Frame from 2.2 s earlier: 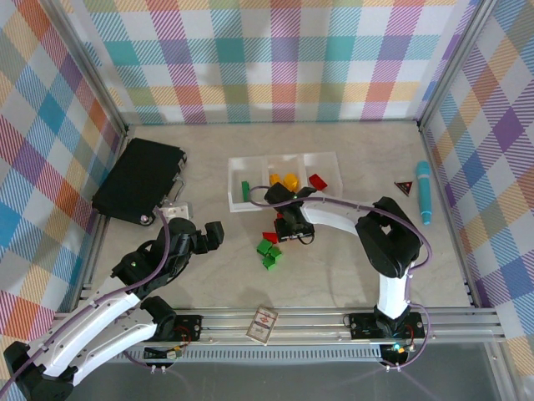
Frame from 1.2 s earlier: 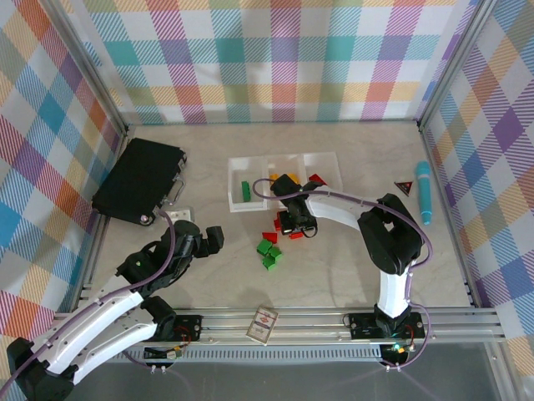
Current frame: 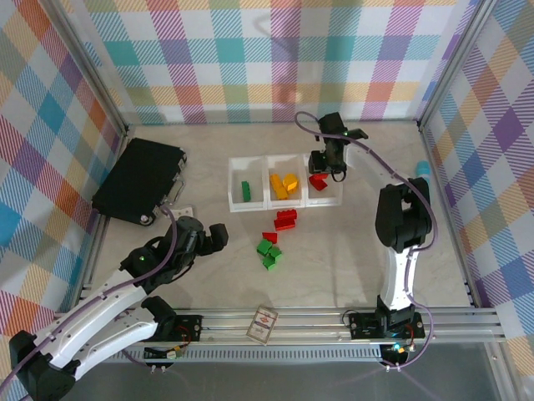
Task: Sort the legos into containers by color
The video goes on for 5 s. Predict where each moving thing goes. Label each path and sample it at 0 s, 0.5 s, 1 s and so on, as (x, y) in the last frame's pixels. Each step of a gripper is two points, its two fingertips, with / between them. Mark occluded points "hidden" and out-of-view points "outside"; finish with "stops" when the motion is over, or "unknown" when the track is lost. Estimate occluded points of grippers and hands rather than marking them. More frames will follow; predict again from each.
small red lego brick: (320, 175) (319, 186) (319, 192) stops
green lego cube: (264, 246) (264, 246) (264, 246) (264, 246) (264, 246) (262, 247) (258, 248) (254, 248) (247, 242) (239, 220) hidden
robot's left gripper: (190, 236)/(220, 229) (201, 244)/(229, 237) (216, 252)/(245, 246) (244, 236)/(270, 242) (253, 236)/(274, 246) (253, 234)/(273, 242) (253, 237)/(272, 243) (246, 239)/(262, 243) (246, 241)/(254, 242) (232, 198)/(241, 198) (242, 164)/(251, 163)
robot's right gripper: (315, 170)/(325, 169) (308, 170)/(326, 169) (313, 185)/(331, 185) (316, 211)/(334, 213) (317, 217)/(335, 218) (317, 217)/(335, 218) (318, 218)/(335, 219) (318, 220)/(336, 220) stops

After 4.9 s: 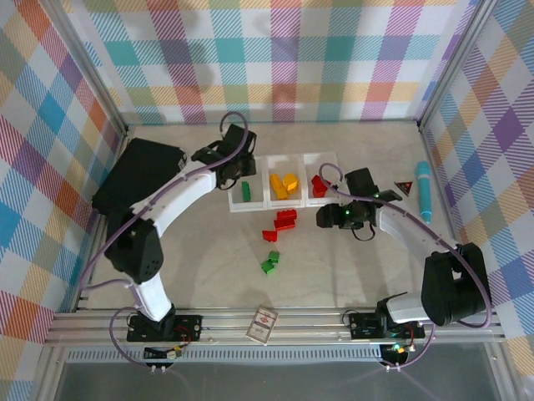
robot's left gripper: (238, 164)/(247, 163) (246, 169)/(256, 168) (238, 169)/(257, 167) (234, 240)/(256, 242) (256, 254)/(274, 272) (260, 255)/(272, 274) (264, 255)/(276, 271) (263, 257)/(274, 271) (259, 263)/(270, 276) (262, 265)/(270, 275) (261, 253)/(267, 260)
robot's right gripper: (320, 221)/(337, 222) (322, 226)/(338, 227) (326, 228)/(343, 230) (326, 237)/(343, 239) stops

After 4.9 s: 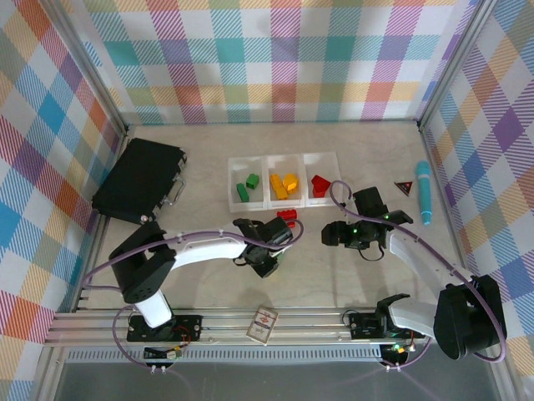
robot's left gripper: (262, 261)/(268, 268) (240, 190)/(248, 195) (240, 177)/(250, 182) (235, 179)/(251, 187) (190, 160)/(224, 166) (234, 211)/(258, 231) (258, 238)/(275, 260) (268, 246)/(281, 265) (269, 247)/(280, 261) (269, 248)/(275, 254) (249, 191)/(258, 195)

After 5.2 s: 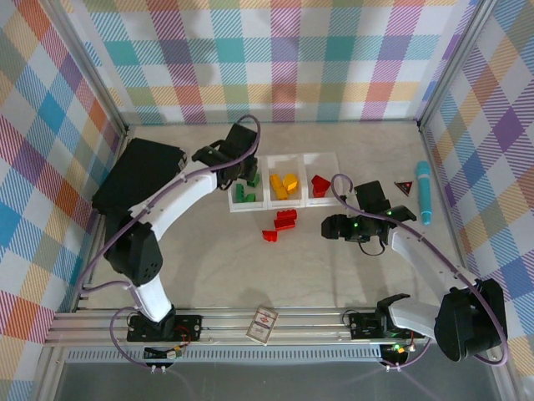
robot's left gripper: (239, 163)/(249, 166) (236, 173)/(247, 175) (234, 169)/(251, 172) (187, 186)/(213, 189) (150, 218)/(184, 217) (151, 229)/(184, 227) (153, 229)/(186, 228) stops
robot's right gripper: (324, 231)/(341, 233) (325, 236)/(341, 238) (321, 236)/(337, 238) (286, 235)/(310, 233) (258, 238)/(284, 235) (257, 237)/(280, 235) (259, 238)/(279, 236) (262, 238)/(278, 237) (263, 238)/(277, 236) (264, 237)/(277, 235) (267, 223)/(280, 220)

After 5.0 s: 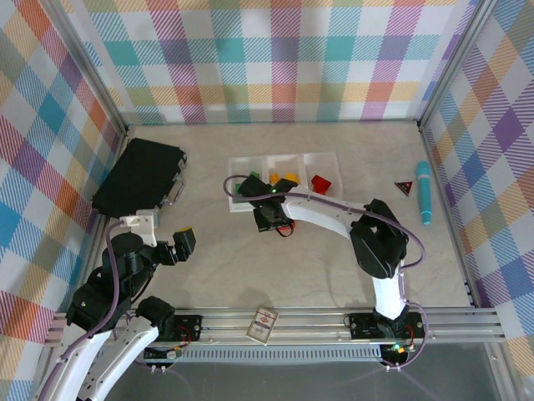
robot's left gripper: (156, 228)/(188, 228) (158, 229)/(191, 229) (167, 233)/(198, 231) (194, 239)/(222, 236) (246, 232)/(268, 251) (269, 224)/(284, 245) (272, 218)/(287, 238) (269, 218)/(283, 236) (274, 223)/(285, 239) (279, 224)/(289, 239) (282, 225)/(290, 239)
robot's right gripper: (267, 223)/(280, 220) (307, 186)/(320, 184) (310, 176)/(323, 174) (309, 170)/(328, 168) (320, 184)/(341, 183) (331, 198)/(351, 200) (334, 202)/(355, 205) (336, 204)/(357, 207) (335, 208)/(356, 211) stops

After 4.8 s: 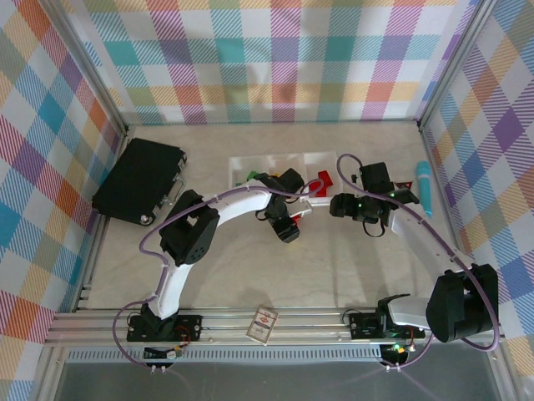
long red lego brick: (289, 225) (289, 225) (289, 209) (306, 174) hidden hidden (314, 170) stops
robot's left gripper: (282, 224)/(291, 238) (282, 226)/(289, 237) (278, 221)/(283, 228) (303, 174)/(310, 178) (319, 170)/(332, 173) (302, 157)/(327, 164) (229, 178)/(261, 186) (186, 212)/(219, 213) (174, 218)/(208, 217) stops
robot's right gripper: (335, 209)/(356, 212) (335, 210)/(356, 213) (336, 210)/(355, 212) (336, 211)/(354, 215) (336, 214)/(354, 218) (335, 215)/(353, 219) (315, 222)/(334, 229) (290, 214)/(309, 223) (285, 208)/(301, 219) (287, 210)/(299, 219) (292, 213)/(299, 218)

